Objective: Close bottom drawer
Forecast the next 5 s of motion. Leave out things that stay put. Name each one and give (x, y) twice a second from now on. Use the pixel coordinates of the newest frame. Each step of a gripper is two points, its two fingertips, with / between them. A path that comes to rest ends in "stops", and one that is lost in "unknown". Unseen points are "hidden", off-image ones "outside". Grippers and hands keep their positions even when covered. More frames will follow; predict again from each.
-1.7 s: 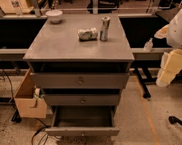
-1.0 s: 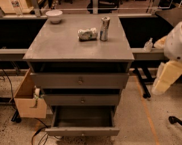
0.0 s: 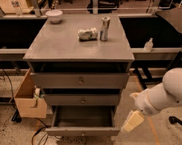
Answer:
white gripper with yellow fingers: (131, 95)/(124, 131) (123, 106)/(118, 138) (120, 110)/(115, 141) (116, 111)/(115, 142) (112, 118)/(114, 144) (110, 125)/(113, 144) (108, 130)/(112, 144) (106, 133)/(110, 144) (104, 136)/(107, 144) (103, 138)/(106, 144) (102, 142)/(104, 144)

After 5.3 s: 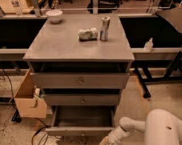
gray wooden drawer with knob: (83, 122) (83, 121) (83, 120) (83, 118) stops
white gripper with yellow fingers: (100, 144)/(102, 144) (99, 144)/(100, 144) (98, 142)/(100, 144) (98, 140)/(99, 142) (96, 137)/(97, 138) (94, 132)/(94, 134) (91, 129)/(92, 131) stops

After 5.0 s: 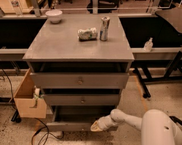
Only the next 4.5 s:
white gripper with yellow fingers: (91, 129)/(92, 131) (91, 129)/(92, 131) (91, 129)/(92, 131) (91, 129)/(92, 131) (91, 129)/(92, 131) (91, 128)/(92, 133) (91, 127)/(92, 135) (96, 125)/(96, 137) (101, 123)/(100, 139) (105, 122)/(102, 140)

